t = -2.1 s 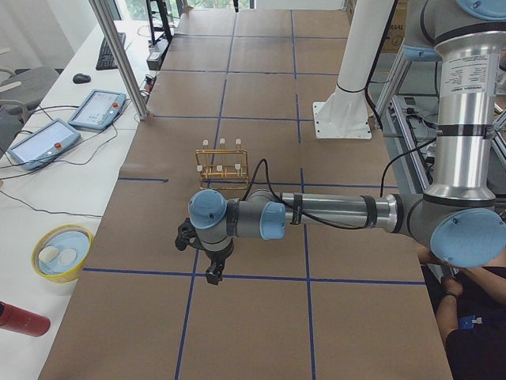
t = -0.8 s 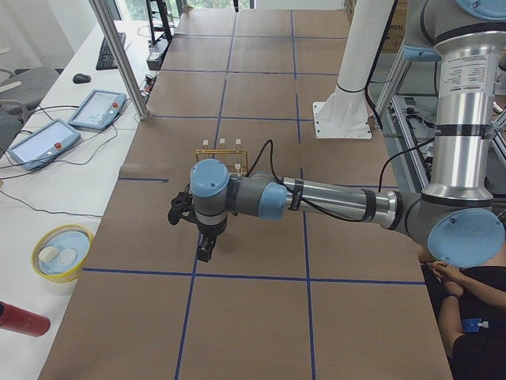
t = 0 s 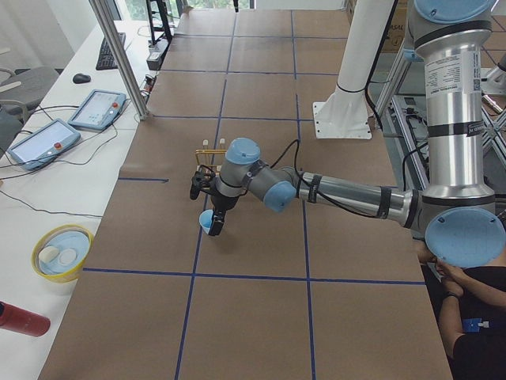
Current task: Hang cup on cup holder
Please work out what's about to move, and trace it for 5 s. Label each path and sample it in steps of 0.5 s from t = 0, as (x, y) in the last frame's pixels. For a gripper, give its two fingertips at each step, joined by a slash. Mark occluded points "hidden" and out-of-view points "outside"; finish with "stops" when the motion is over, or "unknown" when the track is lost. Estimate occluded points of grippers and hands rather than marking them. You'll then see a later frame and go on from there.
robot's left gripper: (211, 235)/(215, 213) (222, 227)/(223, 206) (230, 218)/(227, 199) (229, 224)/(224, 205) (224, 229)/(218, 209) (218, 230)/(212, 210) (214, 229)/(208, 210) (212, 232)/(207, 213) (211, 236)/(205, 217) (210, 236)/(205, 219) (204, 229)/(200, 215)

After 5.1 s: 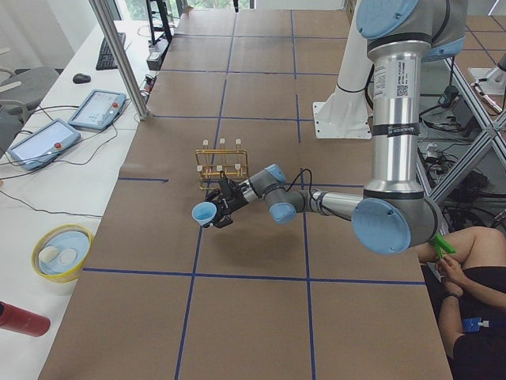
light blue cup: (205, 215) (210, 196) (216, 178) (220, 164) (221, 152) (222, 151) (223, 152) (226, 153) (228, 153) (230, 155) (231, 156)
robot's left gripper: (204, 227)/(199, 212) (209, 216)/(206, 199) (212, 187)/(210, 168) (219, 164)/(213, 151) (221, 152)/(211, 148) (221, 145)/(211, 149) (221, 149)/(215, 160) (224, 150)/(219, 162) (224, 149)/(220, 161) (226, 149)/(222, 161) (228, 151)/(224, 163)

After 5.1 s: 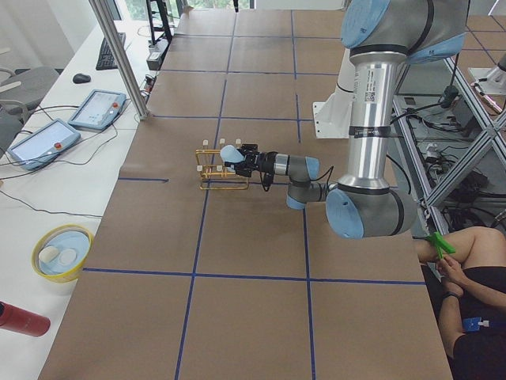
light blue cup: (232, 156) (233, 161) (234, 166) (236, 171) stops
robot's left gripper: (229, 151)/(225, 163) (230, 150)/(225, 165) (232, 147)/(227, 163) (238, 140)/(230, 152) (235, 143)/(224, 142) (221, 154)/(210, 140) (204, 179)/(195, 155) (193, 216)/(187, 187) (194, 247)/(193, 218) (199, 268)/(205, 240) (223, 285)/(232, 258)

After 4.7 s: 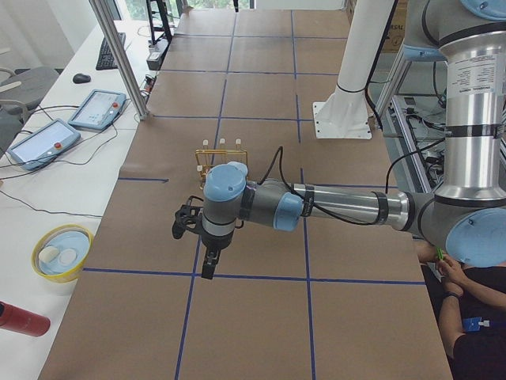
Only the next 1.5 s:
robot's left gripper: (207, 275)/(215, 248) (230, 289)/(238, 261) (229, 283)/(238, 255) (230, 279)/(239, 251)

